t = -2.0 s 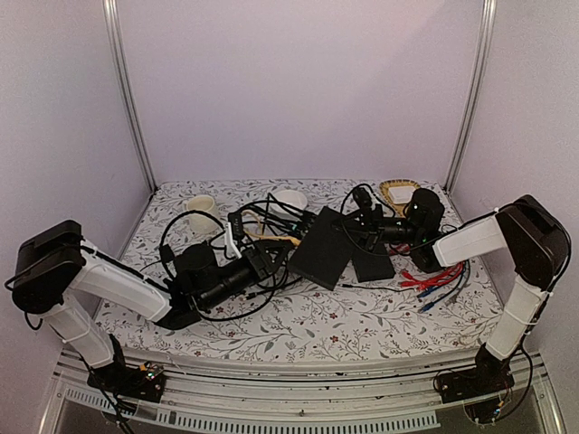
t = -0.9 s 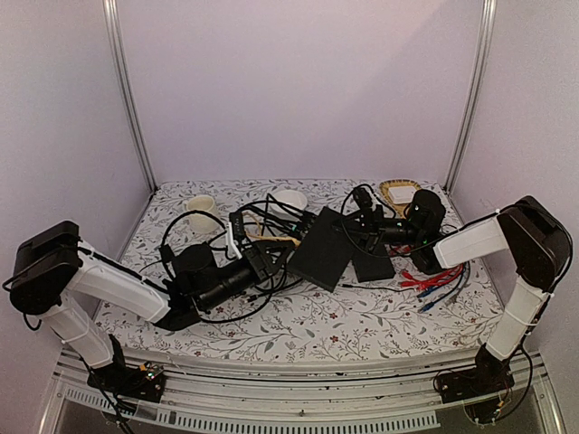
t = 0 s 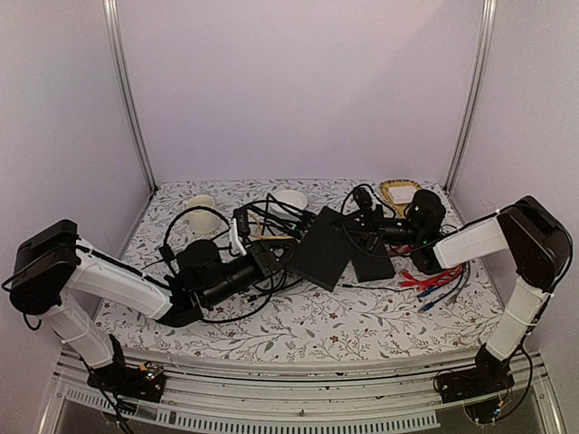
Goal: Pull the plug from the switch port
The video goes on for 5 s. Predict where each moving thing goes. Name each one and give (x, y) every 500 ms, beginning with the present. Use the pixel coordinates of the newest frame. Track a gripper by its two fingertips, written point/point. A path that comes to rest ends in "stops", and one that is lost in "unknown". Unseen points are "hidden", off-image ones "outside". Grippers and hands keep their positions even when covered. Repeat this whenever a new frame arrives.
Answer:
black network switch: (323, 249) (323, 249) (323, 249) (322, 247) (321, 248) (318, 251) (317, 252) (317, 253) (316, 255) stops
yellow ethernet cable: (262, 235) (262, 235) (262, 235) (262, 233) (262, 234) (259, 237) (257, 239) (256, 241) (255, 242) (253, 244) (251, 245)
bundle of black ethernet cables: (266, 251) (266, 251) (266, 251) (265, 250) (264, 251) (261, 253) (260, 254) (259, 255) (258, 256) stops
robot's left gripper: (291, 246)/(297, 243) (291, 247)/(296, 244) (292, 247)/(296, 244) (293, 245)/(296, 242) (292, 245)/(294, 243) (289, 248)/(290, 246) (286, 248)/(288, 246) (285, 251)/(286, 249) (283, 253)/(285, 251) (281, 254)/(282, 252) (279, 255)/(280, 253)

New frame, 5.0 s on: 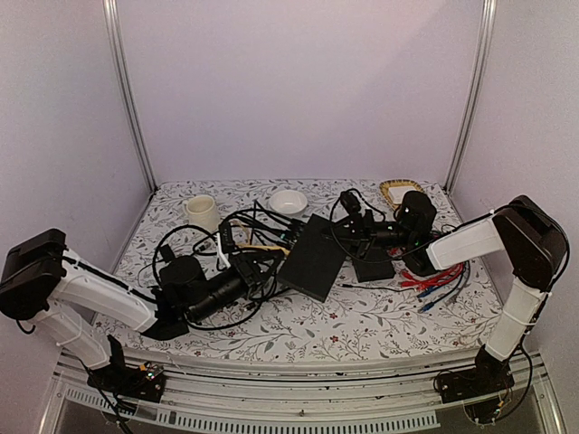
black network switch: (313, 258) (311, 260) (309, 262) (316, 253) (328, 241) (331, 237) (324, 243) (319, 247) stops
yellow ethernet cable: (252, 245) (250, 246) (249, 247) (252, 240) (267, 230) (272, 226) (266, 230) (260, 234) stops
bundle of black ethernet cables: (254, 258) (253, 259) (252, 260) (255, 256) (268, 245) (273, 241) (269, 245) (264, 249) stops
robot's left gripper: (279, 255)/(280, 252) (276, 258)/(277, 255) (273, 259)/(274, 257) (267, 261)/(268, 259) (239, 255)/(239, 255) (267, 253)/(268, 248) (282, 247)/(285, 242) stops
robot's right gripper: (324, 230)/(323, 237) (323, 233)/(321, 240) (322, 235)/(321, 243) (321, 236)/(319, 243) (345, 212)/(343, 219) (340, 216)/(338, 224) (334, 221)/(333, 229) (330, 225)/(328, 232) stops

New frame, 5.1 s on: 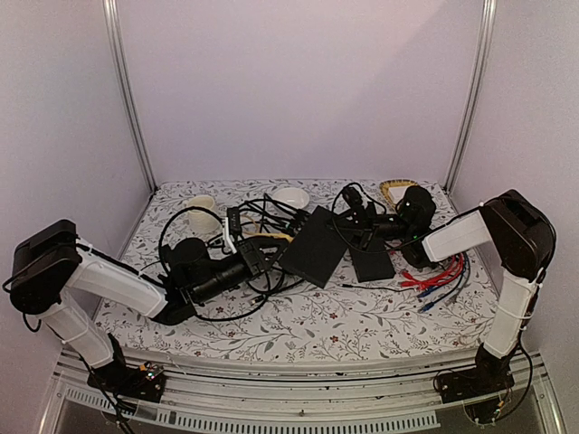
black network switch: (315, 246) (315, 247) (316, 246) (317, 245) (314, 250) (311, 255) (308, 258) (307, 260) (306, 262) stops
yellow ethernet cable: (258, 233) (258, 233) (259, 232) (260, 232) (257, 237) (253, 242) (249, 244) (247, 244) stops
bundle of black ethernet cables: (261, 250) (262, 249) (262, 249) (263, 248) (260, 251) (257, 254) (253, 256) stops
robot's left gripper: (283, 244)/(287, 242) (286, 243)/(288, 241) (287, 242)/(289, 240) (289, 241)/(291, 239) (285, 244)/(286, 242) (278, 252)/(280, 249) (275, 253)/(276, 251) (274, 254)/(275, 252) (272, 256)/(274, 254) stops
robot's right gripper: (326, 224)/(324, 231) (326, 224)/(324, 232) (327, 223)/(325, 230) (328, 223)/(326, 230) (326, 227)/(325, 234) (323, 232)/(322, 239) (323, 234)/(321, 242) (322, 237)/(321, 244) (322, 239)/(321, 246) (323, 243)/(322, 249) (324, 243)/(322, 250)

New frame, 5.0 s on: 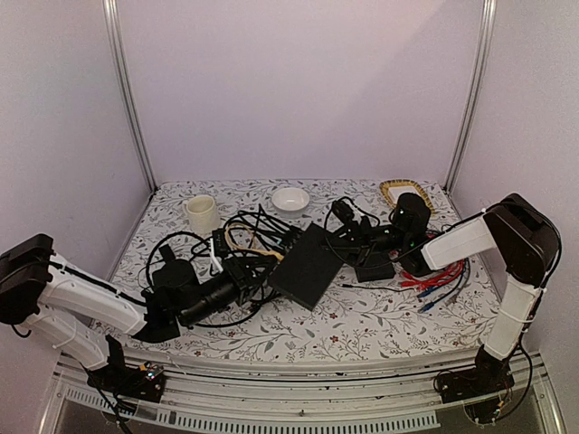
black network switch: (306, 266) (333, 248) (330, 252) (325, 257) (324, 259) (324, 258) (325, 256) (324, 258) (322, 259) (317, 261) (307, 262)
yellow ethernet cable: (245, 249) (274, 233) (270, 236) (266, 240) (264, 241) (264, 241) (265, 238) (263, 238) (260, 238) (255, 240) (245, 241)
bundle of black ethernet cables: (251, 260) (277, 246) (273, 250) (269, 254) (269, 255) (269, 255) (268, 253) (265, 254) (262, 255) (258, 256) (251, 257)
robot's left gripper: (272, 260)/(273, 258) (242, 251)/(247, 242) (275, 251)/(281, 244) (285, 255)/(294, 250) (289, 253)/(296, 250) (292, 252)/(296, 250) (296, 250)/(299, 248) (298, 254)/(301, 251) (298, 252)/(299, 250) (288, 252)/(289, 250) (279, 251)/(280, 248)
robot's right gripper: (324, 243)/(322, 250) (346, 229)/(344, 236) (342, 233)/(340, 240) (338, 237)/(336, 244) (337, 237)/(335, 244) (337, 237)/(335, 244) (339, 235)/(336, 242) (336, 238)/(334, 244) (336, 237)/(333, 243) (330, 239)/(328, 245) (325, 239)/(323, 245)

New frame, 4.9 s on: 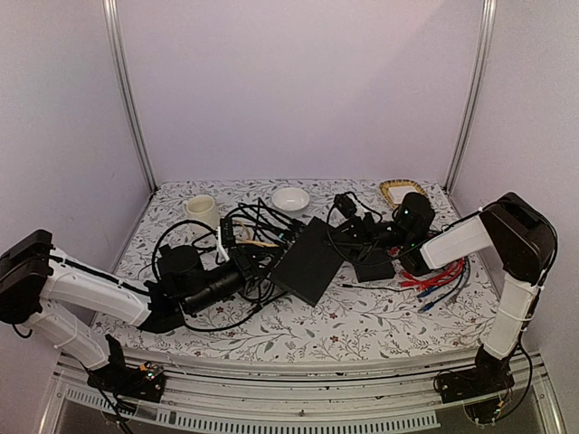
black network switch: (308, 261) (306, 264) (319, 267) (333, 271) (338, 272) (336, 270) (330, 264) (323, 261) (320, 261) (318, 257) (318, 256)
yellow ethernet cable: (245, 241) (243, 241) (228, 237) (213, 233) (199, 235) (185, 243) (162, 256) (150, 265) (149, 270) (145, 280) (143, 286)
bundle of black ethernet cables: (252, 257) (250, 258) (257, 261) (265, 264) (267, 264) (265, 263) (263, 260) stops
small black power adapter: (166, 252) (166, 252) (166, 252) (166, 252) (166, 252) (166, 252) (164, 251) (154, 241) (154, 241) (154, 241) hidden
robot's left gripper: (279, 251)/(280, 249) (276, 252)/(277, 250) (275, 256)/(276, 254) (238, 241)/(239, 239) (237, 241)/(238, 239) (219, 252)/(220, 250) (193, 267)/(194, 265) (178, 277)/(181, 269) (184, 283)/(191, 267) (189, 273)/(196, 251) (189, 273)/(198, 246)
robot's right gripper: (325, 239)/(323, 245) (325, 242)/(322, 248) (326, 247)/(323, 254) (351, 250)/(347, 256) (351, 251)/(348, 257) (350, 250)/(347, 256) (343, 245)/(341, 251) (338, 243)/(337, 249) (335, 244)/(334, 250) (333, 239)/(332, 245) (332, 239)/(331, 244)

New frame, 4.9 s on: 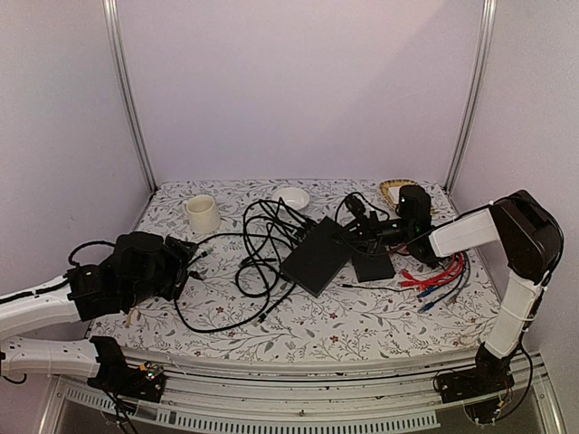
black network switch: (318, 256) (318, 255) (319, 256) (319, 257) (316, 255) (307, 256) (297, 258) (291, 259) stops
bundle of black ethernet cables: (261, 256) (262, 255) (263, 255) (263, 255) (262, 254) (255, 256) (245, 259) (242, 259) stops
robot's left gripper: (188, 274)/(197, 246) (190, 264)/(204, 232) (181, 279)/(206, 250) (162, 320)/(184, 292) (180, 287)/(204, 255) (218, 275)/(235, 251) (254, 253)/(262, 240) (270, 255)/(274, 250) (271, 259)/(272, 256) stops
robot's right gripper: (332, 239)/(331, 244) (332, 239)/(331, 245) (333, 238)/(333, 244) (334, 239)/(334, 245) (333, 240)/(333, 245) (320, 236)/(320, 241) (310, 241)/(309, 247) (303, 239)/(303, 245) (301, 240)/(301, 246) (301, 241)/(301, 246) (300, 236)/(301, 245)

